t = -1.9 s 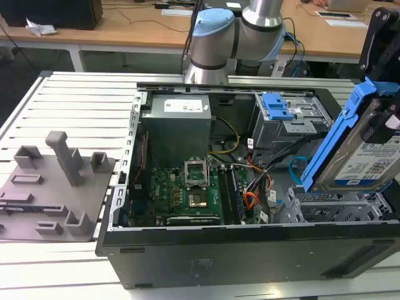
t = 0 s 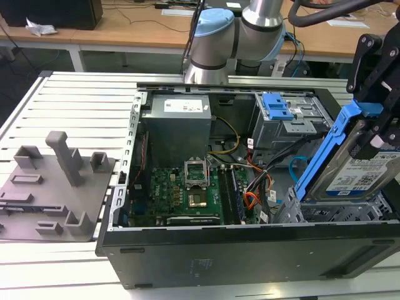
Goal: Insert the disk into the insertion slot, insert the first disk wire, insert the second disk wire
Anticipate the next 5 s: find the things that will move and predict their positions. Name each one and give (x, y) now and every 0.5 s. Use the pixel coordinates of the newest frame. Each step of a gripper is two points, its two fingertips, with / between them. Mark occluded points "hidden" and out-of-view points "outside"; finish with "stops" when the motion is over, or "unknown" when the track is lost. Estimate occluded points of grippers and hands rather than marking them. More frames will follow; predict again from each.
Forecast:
hard disk in blue caddy: (362, 153) (361, 156) (360, 158) (359, 158) (358, 159) (356, 160) (353, 163) (349, 167) (346, 171) (343, 174) (341, 176)
gripper: (350, 135)/(361, 151) (347, 138)/(358, 155) (346, 138)/(357, 154) (347, 132)/(357, 147) (346, 134)/(356, 149) (343, 139)/(353, 154) (340, 143)/(350, 158) (337, 148)/(346, 163) (334, 152)/(343, 167) (332, 155)/(341, 169) (330, 158)/(338, 173)

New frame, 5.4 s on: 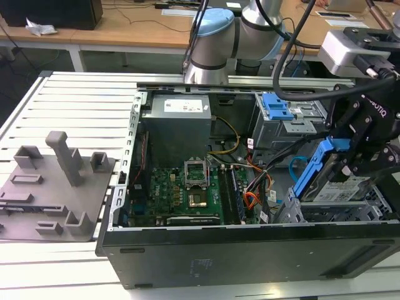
hard disk in blue caddy: (340, 178) (330, 192) (316, 214) stops
gripper: (329, 159)/(337, 174) (328, 158)/(338, 175) (328, 158)/(338, 176) (332, 166)/(333, 169) (332, 167)/(332, 168) (336, 167)/(337, 167) (349, 164)/(349, 165) (348, 169)/(348, 170) (346, 176)/(347, 176) (349, 177)/(349, 177) (350, 177)/(350, 177)

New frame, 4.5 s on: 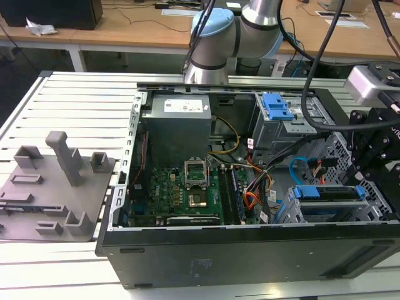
gripper: (349, 177)/(349, 177) (350, 177)/(350, 177) (350, 177)/(350, 177) (350, 177)/(350, 177) (347, 170)/(355, 184) (354, 168)/(363, 181) (354, 167)/(363, 181) (350, 161)/(358, 174) (347, 156)/(354, 168) (342, 149)/(350, 160) (339, 149)/(346, 160)

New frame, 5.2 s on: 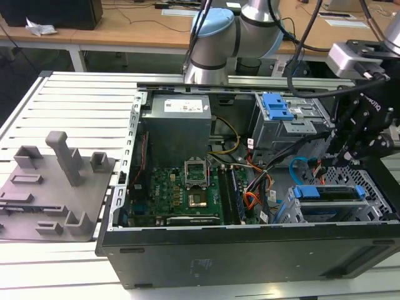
multicoloured disk power wire with black plug: (324, 167) (324, 167) (324, 167) (324, 167) (324, 167) (324, 167) (326, 167) (327, 168) (328, 170) (329, 172) (331, 175)
gripper: (331, 149)/(338, 161) (327, 152)/(333, 164) (326, 153)/(332, 165) (326, 153)/(332, 165) (328, 157)/(329, 161) (330, 157)/(332, 161) (333, 157)/(335, 160) (334, 158)/(336, 162) (336, 162)/(338, 165) (338, 165)/(340, 169) (340, 168)/(342, 172)

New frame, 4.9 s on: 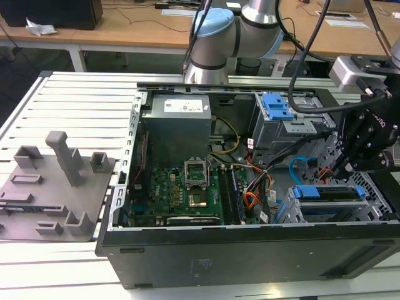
multicoloured disk power wire with black plug: (331, 174) (331, 176) (332, 177) (334, 180) stops
gripper: (340, 168)/(341, 171) (341, 170)/(342, 173) (341, 172)/(343, 176) (342, 175)/(344, 179) (342, 177)/(344, 181) (342, 178)/(344, 182) (342, 179)/(344, 183) (342, 179)/(344, 182) (342, 179)/(344, 183) stops

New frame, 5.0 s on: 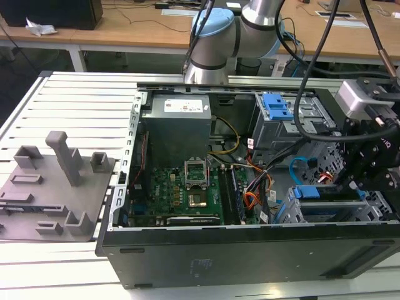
gripper: (342, 178)/(346, 186) (350, 168)/(355, 175) (353, 164)/(357, 172) (355, 168)/(355, 168) (355, 168)/(355, 168) (352, 168)/(352, 168) (344, 168)/(344, 169) (337, 169)/(337, 169) stops

